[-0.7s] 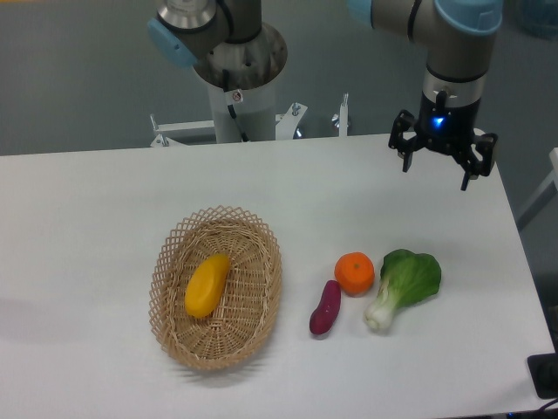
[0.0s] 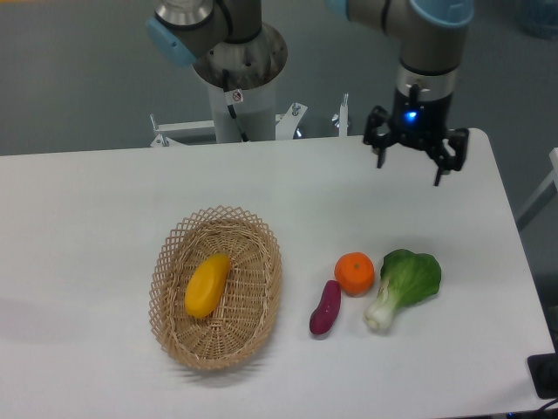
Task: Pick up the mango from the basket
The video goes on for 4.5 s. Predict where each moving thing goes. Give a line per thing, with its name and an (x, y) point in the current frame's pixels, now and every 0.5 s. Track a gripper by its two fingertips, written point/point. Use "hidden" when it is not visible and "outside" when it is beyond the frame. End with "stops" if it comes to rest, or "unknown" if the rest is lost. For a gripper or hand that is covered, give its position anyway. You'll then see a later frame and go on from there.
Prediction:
yellow mango: (208, 285) (208, 285) (208, 285) (208, 285) (208, 285) (208, 285) (209, 287) (249, 275) (320, 250) (391, 226)
gripper: (436, 180)/(383, 164) (356, 206)/(303, 193) (268, 251)/(218, 238) (225, 283)/(181, 268) (226, 290)/(184, 273) (228, 292)/(188, 277) (219, 291)/(198, 282) (237, 291)/(216, 282) (321, 268)/(297, 259) (410, 226)/(386, 216)

